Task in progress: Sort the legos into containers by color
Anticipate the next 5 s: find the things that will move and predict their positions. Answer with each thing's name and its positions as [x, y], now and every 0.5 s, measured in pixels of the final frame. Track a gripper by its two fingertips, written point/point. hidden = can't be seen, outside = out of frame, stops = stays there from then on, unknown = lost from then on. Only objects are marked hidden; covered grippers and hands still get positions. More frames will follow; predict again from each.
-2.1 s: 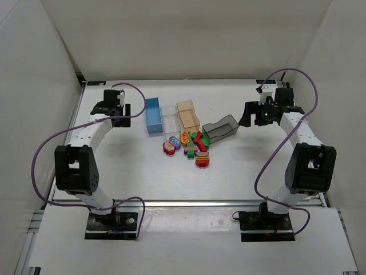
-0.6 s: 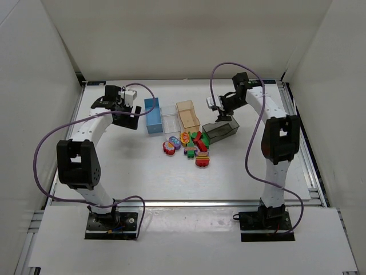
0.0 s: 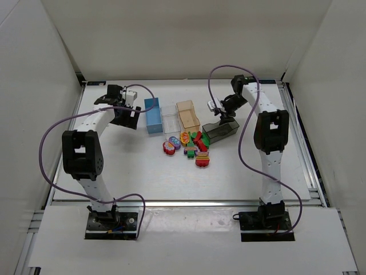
dark gray translucent container: [221, 129] [221, 129] [224, 127] [222, 111] stops
robot's left gripper: [119, 124]/[136, 128] [119, 123]/[135, 127] [120, 122]/[136, 125] [122, 121]/[138, 124] [122, 120]/[138, 123] [129, 117]/[143, 119] [137, 117]/[150, 116] [144, 120]/[150, 120] [140, 101]/[140, 101] [134, 109]/[142, 110] [139, 106]/[147, 106]
robot's right gripper: [219, 125]/[215, 117] [219, 127]/[217, 124] [223, 124]/[223, 124] [225, 107]/[225, 107] [225, 111]/[225, 111] [224, 113]/[232, 108] [221, 109]/[232, 105] [222, 101]/[233, 97] [222, 102]/[233, 99] stops

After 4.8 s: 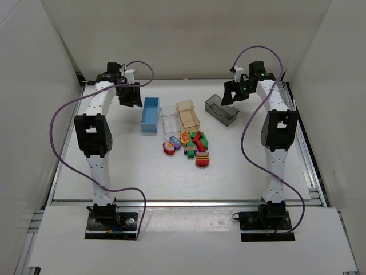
blue container: [150, 115] [150, 115] [150, 116] [143, 113] [138, 111] stops
robot's left gripper: [134, 106]/[142, 106] [140, 108]/[149, 108] [142, 115]/[144, 115] [141, 115]/[141, 115] [130, 108]/[131, 109] [127, 108]/[139, 113] [123, 89]/[138, 92] [156, 132]/[166, 139] [160, 142]/[173, 151] stops
robot's right gripper: [222, 104]/[233, 101] [222, 104]/[233, 101] [222, 106]/[233, 102] [222, 107]/[232, 104] [221, 108]/[230, 104] [219, 112]/[227, 107] [214, 135]/[218, 123] [212, 156]/[216, 144] [222, 151]/[231, 141] [226, 147]/[235, 137] [226, 144]/[235, 135]

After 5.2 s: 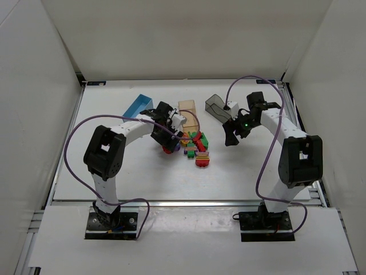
red oval lego with flower print: [168, 147] [169, 147] [169, 147] [168, 145] [171, 124] [174, 124] [176, 122] [178, 121] [179, 120] hidden hidden
purple oval lego: [175, 144] [176, 146] [177, 146] [176, 143] [178, 123] [180, 124] [182, 123] [184, 123] [187, 121] [203, 105] [210, 100]
robot's left gripper: [162, 143]/[173, 151] [165, 142]/[175, 152] [167, 143]/[174, 151] [164, 139]/[172, 147] [164, 122]/[174, 131] [167, 122]/[177, 131] [170, 121]/[180, 129] [171, 120]/[181, 129] [173, 120]/[182, 129] [168, 131]/[178, 140] [159, 119]/[171, 126]
robot's right gripper: [226, 144]/[235, 135] [226, 145]/[235, 135] [226, 145]/[235, 135] [218, 133]/[226, 126] [194, 117]/[202, 117] [182, 117]/[189, 117] [179, 117]/[185, 118] [180, 118]/[181, 118] [182, 116]/[184, 117] [202, 103]/[204, 103] [210, 96]/[214, 95]

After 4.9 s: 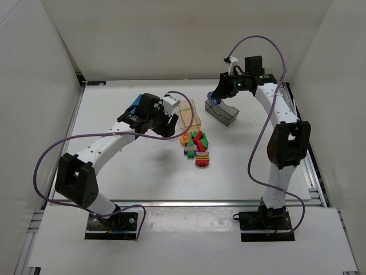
red oval lego with flower print: hidden hidden [161, 108] [164, 109] [171, 117] [172, 114] [172, 117] [172, 119] [172, 119] hidden hidden
purple oval lego: [214, 99] [197, 108] [192, 115] [191, 117] stops
robot's left gripper: [163, 125]/[174, 132] [148, 108]/[160, 112] [149, 106]/[161, 109] [157, 104]/[168, 108] [166, 113]/[176, 118] [167, 106]/[178, 112] [165, 94]/[178, 101] [139, 90]/[156, 94] [164, 131]/[174, 140] [171, 141]/[178, 150] [173, 135]/[185, 142]
robot's right gripper: [211, 97]/[215, 95] [195, 106]/[199, 105] [188, 108]/[193, 107] [183, 113]/[196, 109] [199, 100]/[214, 96] [203, 108]/[217, 103] [211, 116]/[224, 110] [211, 154]/[213, 141] [217, 162]/[217, 147] [222, 156]/[226, 142] [224, 153]/[230, 140]

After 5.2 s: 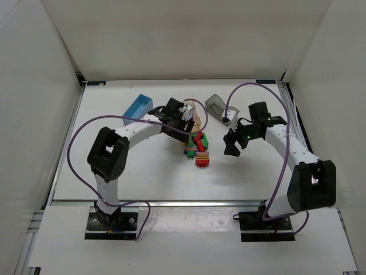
yellow-orange oval lego: [185, 138] [185, 138] [185, 138] [185, 139] hidden [196, 134] [197, 135] [198, 136] [199, 135] [202, 127] [205, 116]
flat green lego: [190, 140] [190, 140] [190, 140] [189, 141] [187, 140] [193, 138] [198, 138] [199, 139] [199, 139] [204, 131] [209, 122]
robot's left gripper: [175, 135]/[188, 141] [181, 133]/[194, 137] [179, 136]/[192, 140] [181, 137]/[191, 140] [179, 140]/[187, 146] [183, 132]/[190, 142] [189, 130]/[194, 141] [191, 130]/[196, 141] [191, 129]/[196, 141] [189, 127]/[197, 141] [179, 113]/[191, 122]
robot's right gripper: [224, 153]/[230, 140] [224, 153]/[230, 140] [226, 153]/[232, 140] [226, 153]/[232, 140] [221, 138]/[229, 131] [207, 126]/[213, 124] [195, 131]/[201, 128] [192, 130]/[195, 128] [191, 133]/[193, 131] [192, 132]/[194, 131] [205, 114]/[207, 116]

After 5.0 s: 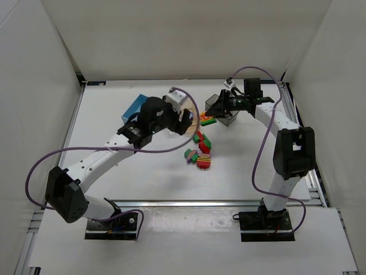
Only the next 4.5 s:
yellow-orange oval lego: [205, 116] [202, 106] [198, 97] [193, 97] [190, 99] [190, 99] [190, 99] [190, 99] [197, 98] [214, 96]
flat green lego: [209, 122] [205, 112] [201, 103] [196, 103] [193, 105] [193, 105] [193, 104] [194, 105] [193, 109] [186, 110]
robot's left gripper: [179, 113]/[191, 122] [179, 113]/[187, 111] [182, 105]/[185, 101] [186, 110]/[187, 108] [186, 109]/[187, 108] [188, 108]/[188, 107] [188, 108]/[188, 107] [190, 109]/[190, 108] [194, 118]/[194, 117] [186, 117]/[187, 117]
robot's right gripper: [205, 114]/[207, 116] [200, 101]/[202, 103] [199, 93]/[200, 95] [193, 94]/[194, 96] [190, 96]/[191, 98] [190, 96]/[191, 98] [189, 95]/[190, 97] [189, 95]/[190, 97] [192, 88]/[194, 90] [213, 87]/[215, 89]

